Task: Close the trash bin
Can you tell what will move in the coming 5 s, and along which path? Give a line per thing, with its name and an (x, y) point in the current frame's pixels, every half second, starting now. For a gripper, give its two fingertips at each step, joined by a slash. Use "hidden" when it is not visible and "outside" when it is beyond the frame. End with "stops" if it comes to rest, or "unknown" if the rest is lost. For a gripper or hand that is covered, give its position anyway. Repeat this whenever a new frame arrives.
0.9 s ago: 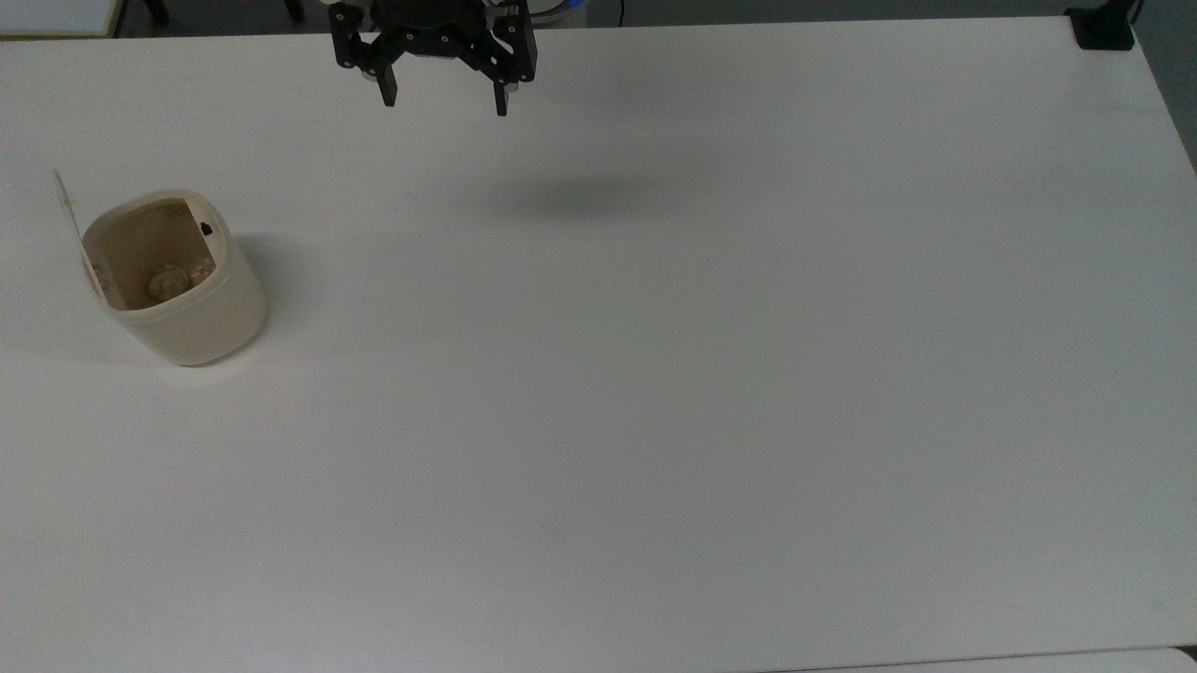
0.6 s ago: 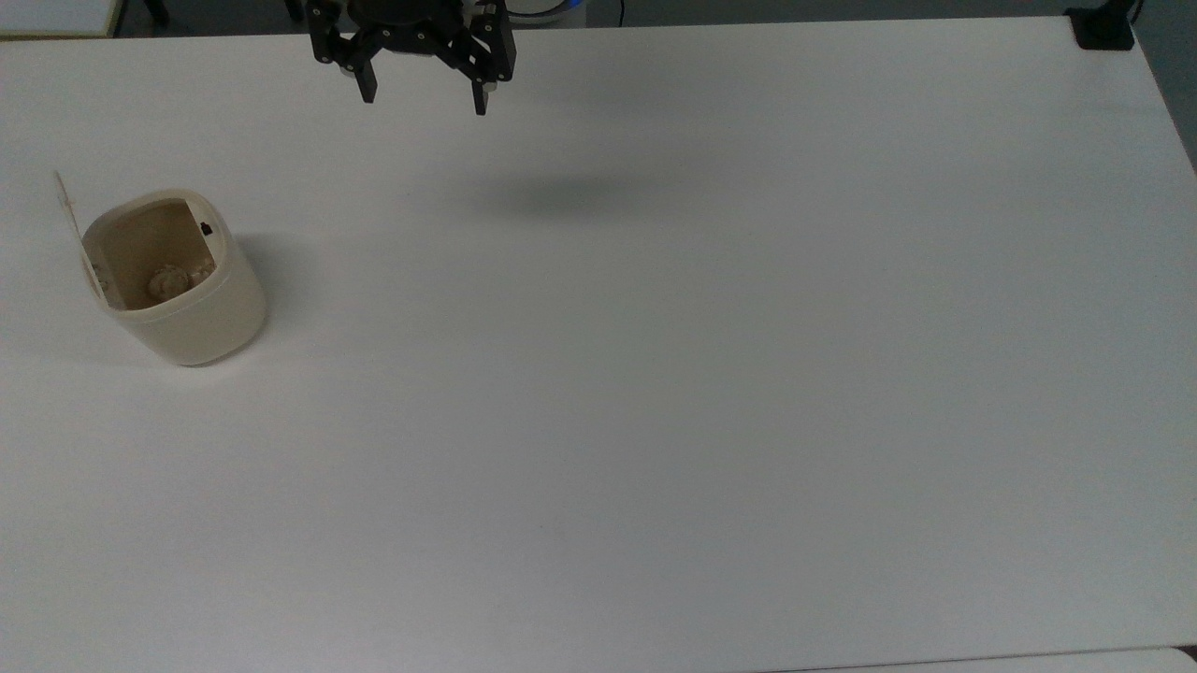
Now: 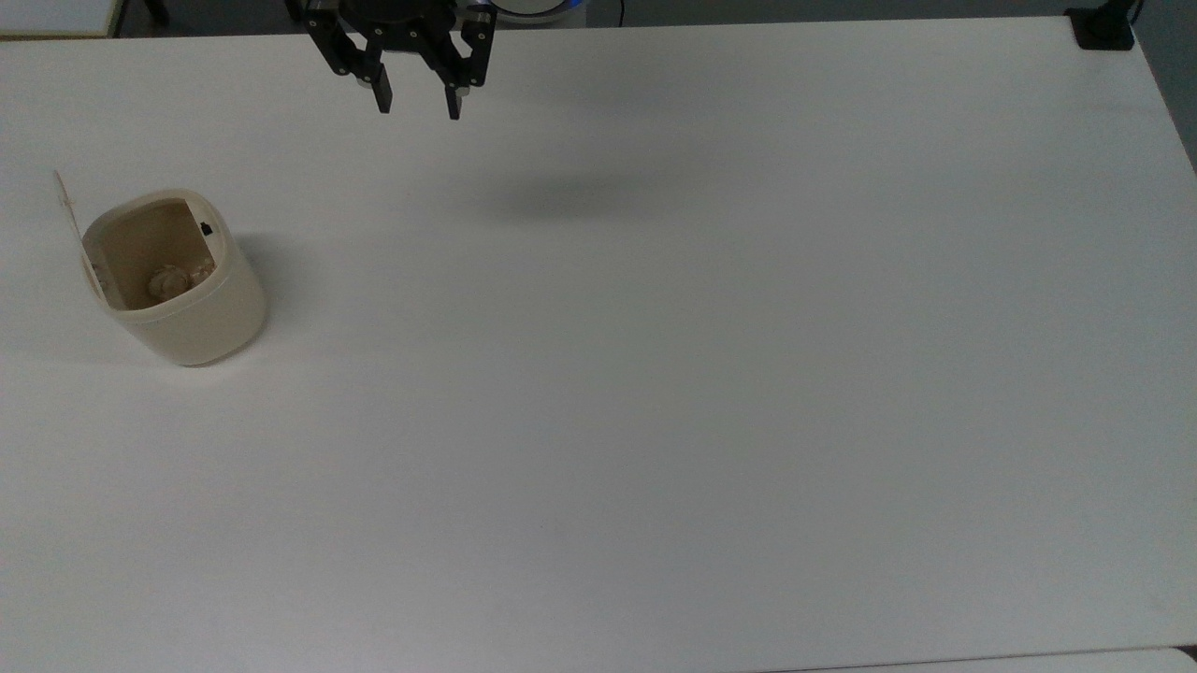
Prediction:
cream trash bin lid: (80, 237) (80, 237) (80, 237) (80, 237) (80, 237) (89, 234) (134, 249) (153, 252) stops
gripper: (387, 105)/(453, 112) (326, 103)/(327, 103) (136, 159)/(136, 160) (19, 194)/(20, 194) (18, 211)/(19, 212) (48, 223)/(49, 223) (138, 216)/(139, 217) (194, 235)/(195, 236) (188, 234)/(189, 235) (228, 171)/(238, 175) (387, 120)/(470, 134)

